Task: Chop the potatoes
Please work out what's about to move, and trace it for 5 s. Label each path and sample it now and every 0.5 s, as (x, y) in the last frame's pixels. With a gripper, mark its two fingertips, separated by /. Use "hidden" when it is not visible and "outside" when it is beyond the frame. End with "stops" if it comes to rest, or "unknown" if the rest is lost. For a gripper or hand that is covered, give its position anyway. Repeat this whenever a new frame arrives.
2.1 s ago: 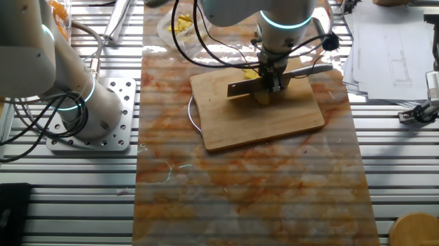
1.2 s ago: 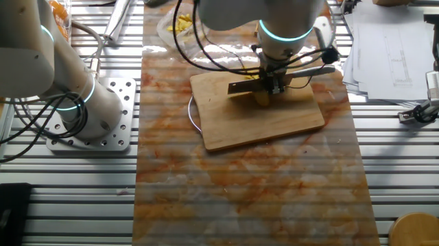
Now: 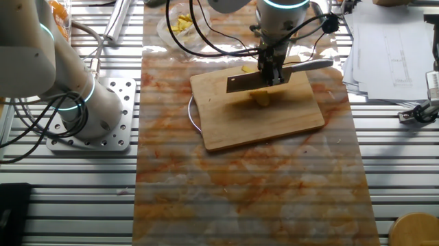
steel cleaver knife: (274, 76) (277, 74) (279, 60) (274, 64) (275, 67) (275, 71) (276, 75) (275, 82) (272, 83) stops
gripper: (266, 84)/(266, 85) (268, 82)/(269, 82) (270, 69)/(270, 70) (266, 72)/(266, 72) (266, 72)/(266, 73) (266, 72)/(266, 73) (263, 90)/(263, 91) (265, 91)/(265, 91) (262, 90)/(262, 90) stops

